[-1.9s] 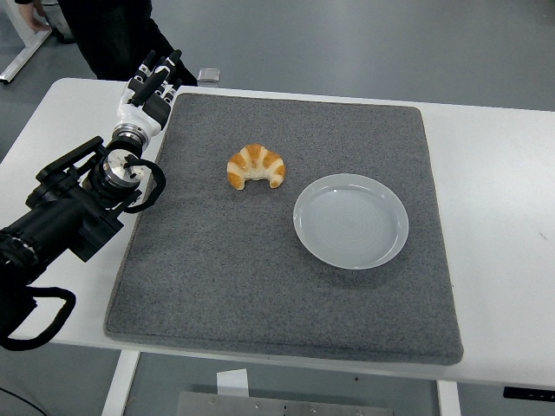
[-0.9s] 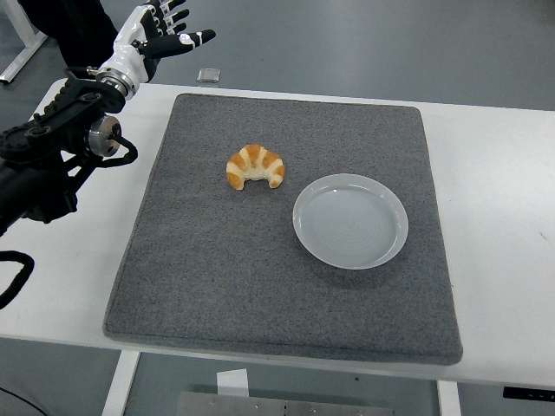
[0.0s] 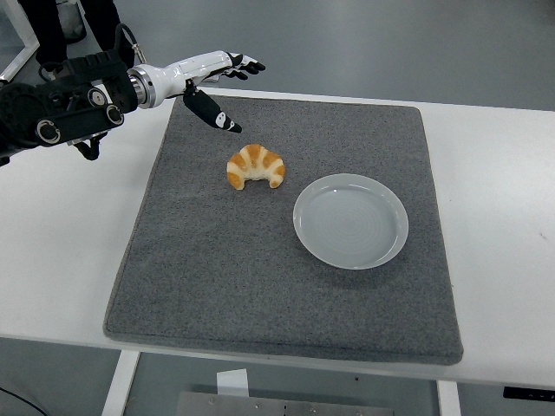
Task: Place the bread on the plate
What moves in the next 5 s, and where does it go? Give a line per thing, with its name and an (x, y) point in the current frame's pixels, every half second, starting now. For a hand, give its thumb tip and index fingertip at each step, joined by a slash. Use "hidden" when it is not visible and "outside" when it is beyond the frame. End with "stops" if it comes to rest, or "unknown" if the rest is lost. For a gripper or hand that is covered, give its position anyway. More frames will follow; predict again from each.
golden croissant: (256, 166) (256, 166) (256, 166) (256, 166) (256, 166) (256, 166) (256, 166) (255, 165) (255, 160) (257, 103) (283, 46)
black and white robot hand: (241, 131)/(265, 68) (238, 158)/(273, 103) (252, 172)/(280, 116) (257, 180)/(282, 126) (257, 183)/(280, 130) (261, 184)/(282, 134) (261, 185)/(282, 139) (263, 181)/(279, 148) (264, 173)/(278, 149) (268, 117)/(281, 90) (295, 64)/(313, 34)

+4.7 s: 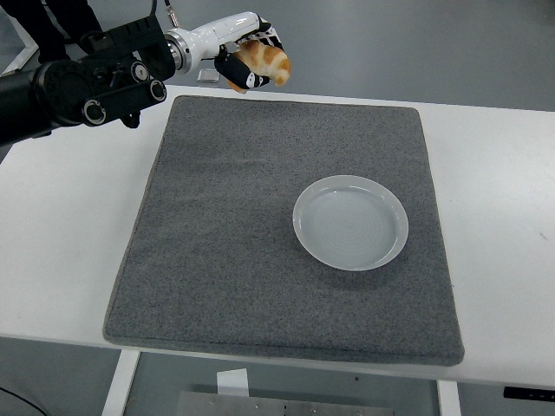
golden croissant: (258, 65) (300, 34) (361, 54) (400, 125) (375, 165) (358, 205) (346, 216) stops
black and white robot hand: (270, 80)/(284, 52) (312, 53)/(333, 22) (372, 77)/(403, 48) (407, 147)/(442, 124) (382, 183)/(412, 164) (362, 221)/(391, 206) (350, 231)/(377, 217) (350, 233)/(378, 216) (348, 232)/(385, 205) (348, 217)/(393, 164) (372, 130)/(389, 55)

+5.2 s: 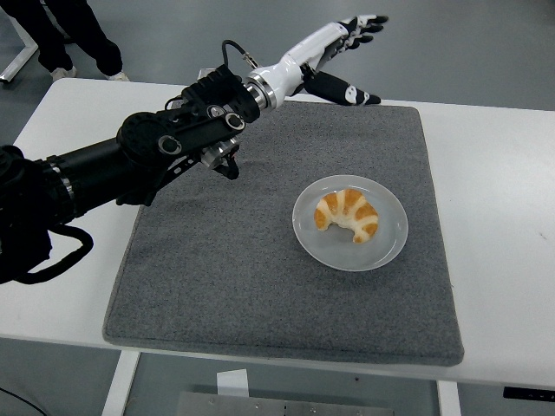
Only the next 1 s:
black and white robot hand: (381, 101)/(388, 18) (255, 2)/(221, 0) (196, 28)/(178, 7)

